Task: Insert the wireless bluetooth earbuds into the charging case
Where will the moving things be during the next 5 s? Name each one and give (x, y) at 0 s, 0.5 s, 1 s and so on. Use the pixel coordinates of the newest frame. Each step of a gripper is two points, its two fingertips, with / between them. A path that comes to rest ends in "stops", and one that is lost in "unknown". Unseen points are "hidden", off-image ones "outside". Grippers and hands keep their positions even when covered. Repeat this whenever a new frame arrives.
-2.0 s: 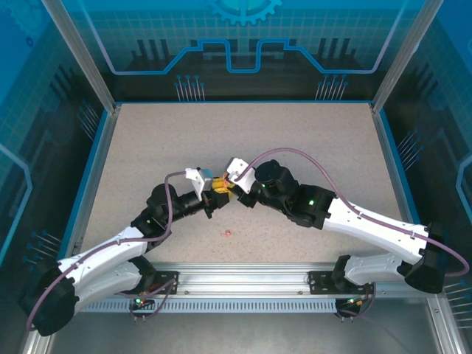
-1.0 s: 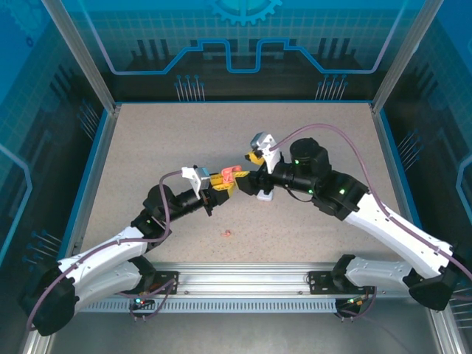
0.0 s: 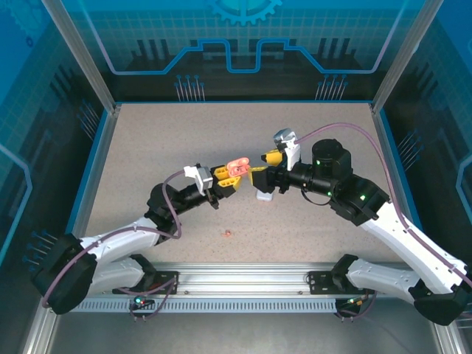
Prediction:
pink charging case: (238, 167) (239, 166) (223, 166) (209, 170) (212, 170) (212, 170) (212, 170) (215, 170) (215, 170) (213, 170) (211, 170)
pink earbud: (235, 171) (236, 170) (221, 171) (206, 175) (209, 175) (209, 175) (209, 175) (212, 175) (212, 176) (210, 175) (208, 175)
robot's left gripper: (238, 171)/(240, 176) (239, 169)/(242, 174) (223, 169)/(226, 175) (209, 172)/(213, 178) (211, 173)/(215, 178) (211, 173)/(215, 178) (212, 173)/(215, 178) (214, 173)/(218, 178) (215, 173)/(218, 178) (211, 173)/(215, 178) (211, 173)/(214, 178)
robot's right gripper: (250, 170)/(263, 158) (252, 170)/(265, 159) (256, 203)/(270, 198) (233, 226)/(247, 221) (223, 229)/(237, 223) (222, 231)/(236, 224) (222, 236)/(236, 228) (229, 240)/(243, 232) (239, 241)/(253, 233) (228, 233)/(241, 227) (225, 232)/(236, 228)

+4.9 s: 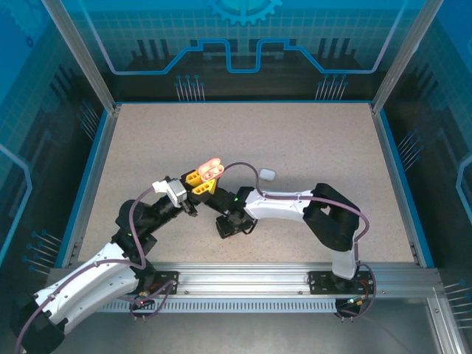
pink charging case: (211, 170) (211, 170) (217, 170) (223, 170) (229, 169) (232, 168) stops
pink earbud: (208, 175) (208, 175) (214, 175) (220, 174) (226, 173) stops
pink earbud: hidden hidden hidden hidden hidden (253, 161) (241, 159) (239, 160) (237, 162) (236, 166) hidden
robot's left gripper: (211, 173)/(214, 178) (211, 173)/(214, 178) (211, 173)/(214, 178) (218, 173)/(222, 178) (229, 173)/(232, 178) (232, 173)/(235, 177) stops
robot's right gripper: (226, 232)/(237, 227) (226, 233)/(234, 230) (228, 232)/(235, 229) (248, 211)/(254, 207) (265, 174)/(272, 169) (249, 162)/(255, 155) (238, 162)/(243, 155) (236, 163)/(241, 156) (237, 166)/(241, 159) (234, 169)/(239, 161) (232, 168)/(241, 157)

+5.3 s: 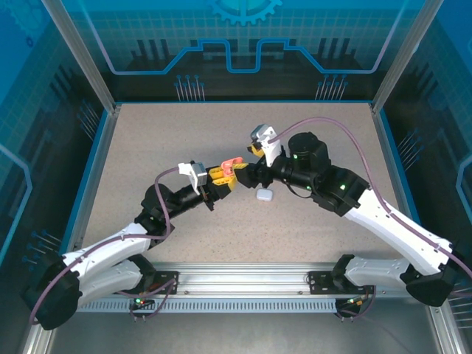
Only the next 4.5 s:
pink charging case: (232, 167) (233, 166) (234, 168) (235, 172) (235, 178) (240, 190) stops
robot's left gripper: (233, 172)/(235, 176) (233, 171)/(236, 176) (233, 171)/(236, 175) (233, 171)/(236, 175) (232, 182)/(236, 184) (237, 192)/(241, 192) (240, 191)/(245, 189) (221, 182)/(233, 179) (182, 162)/(207, 164) (161, 162)/(187, 164)
robot's right gripper: (235, 166)/(249, 149) (239, 168)/(255, 154) (227, 175)/(237, 160) (238, 175)/(252, 158) (276, 178)/(303, 172) (293, 184)/(320, 182) (298, 185)/(325, 183) (307, 181)/(335, 180) (317, 179)/(344, 181) (308, 171)/(334, 169)

